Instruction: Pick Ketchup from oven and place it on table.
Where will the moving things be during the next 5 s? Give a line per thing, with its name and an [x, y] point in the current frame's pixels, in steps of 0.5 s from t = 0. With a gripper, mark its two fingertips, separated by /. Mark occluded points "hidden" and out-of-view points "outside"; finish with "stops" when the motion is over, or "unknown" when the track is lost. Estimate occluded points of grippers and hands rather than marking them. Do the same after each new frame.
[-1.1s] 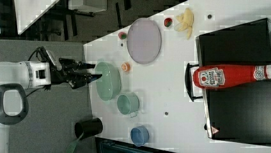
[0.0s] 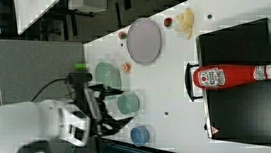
red plush ketchup bottle: [230, 76] [230, 76] [229, 75] [226, 72] [224, 68] [152, 61] [90, 56] [131, 69] [157, 77] [169, 79] [170, 79]
black two-finger gripper: [124, 92]/[133, 118] [174, 74]/[180, 105] [208, 73]/[210, 102] [206, 68]/[208, 93] [203, 62]/[206, 84] [140, 63]/[147, 80] [84, 65]/[95, 78] [124, 74]/[132, 86] [147, 80]/[154, 91] [150, 81]/[157, 94] [132, 77]/[140, 92]

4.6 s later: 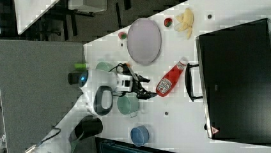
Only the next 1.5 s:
black two-finger gripper: [150, 81]/[158, 94] [129, 77]/[138, 92] [109, 73]/[117, 90] [90, 69]/[100, 88]

